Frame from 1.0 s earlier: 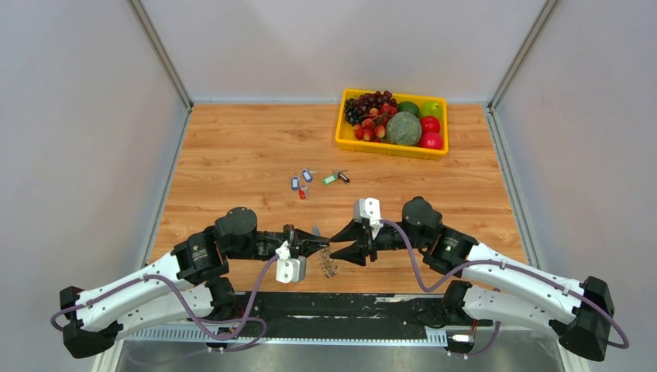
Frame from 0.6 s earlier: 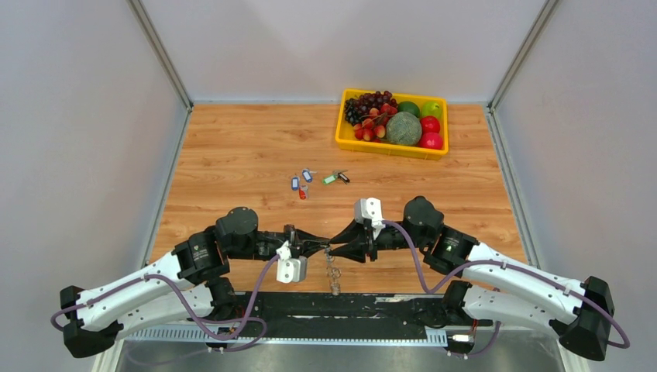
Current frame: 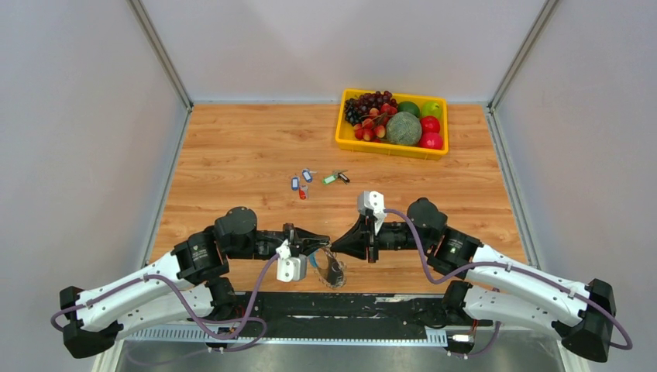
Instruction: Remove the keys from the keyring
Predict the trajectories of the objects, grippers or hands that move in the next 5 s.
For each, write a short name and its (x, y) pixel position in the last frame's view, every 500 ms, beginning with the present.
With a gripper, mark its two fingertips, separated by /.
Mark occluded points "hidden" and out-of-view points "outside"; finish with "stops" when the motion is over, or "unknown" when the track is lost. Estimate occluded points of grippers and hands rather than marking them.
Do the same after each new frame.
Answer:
large metal keyring with blue handle: (328, 267) (339, 257) (327, 259) (332, 260) (331, 262) (327, 257) (327, 259) (327, 261) (326, 264) (331, 264) (335, 263)
robot's right gripper: (331, 246)/(331, 246) (339, 233)/(339, 233) (342, 231)/(345, 224) (338, 248)/(339, 236) (329, 256)/(329, 246) (328, 249)/(328, 249) (337, 244)/(337, 244) (346, 237)/(346, 237) (341, 246)/(345, 232) (333, 246)/(335, 234) (329, 249)/(330, 240)

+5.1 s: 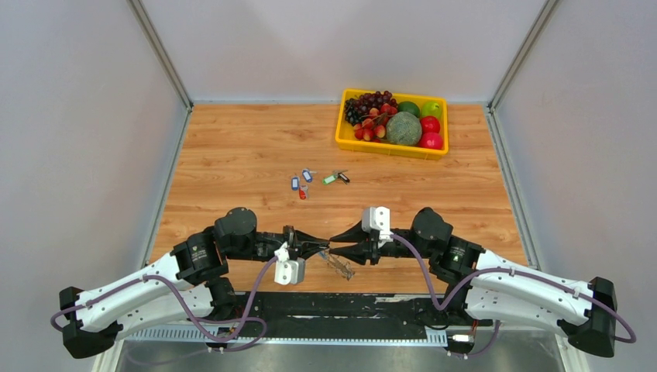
large metal keyring with blue handle: (336, 263) (334, 265) (332, 265) (328, 266) (329, 260) (344, 241) (363, 227) (380, 229) (385, 225) (373, 215) (385, 213)
robot's left gripper: (329, 245)/(329, 245) (328, 247)/(328, 247) (328, 246)/(328, 246) (327, 246)/(327, 246) (329, 243)/(329, 243) (330, 243)/(330, 243) (329, 228)/(329, 228) (322, 183)/(322, 183) (300, 157)/(324, 172) (283, 138)/(312, 149) (280, 141)/(309, 149)
robot's right gripper: (329, 250)/(330, 241) (328, 252)/(329, 243) (331, 247)/(333, 237) (326, 251)/(326, 250) (333, 244)/(333, 244) (340, 230)/(340, 230) (381, 208)/(381, 208) (391, 212)/(391, 212) (394, 211)/(394, 211) (382, 198)/(382, 198) (396, 176)/(405, 176)

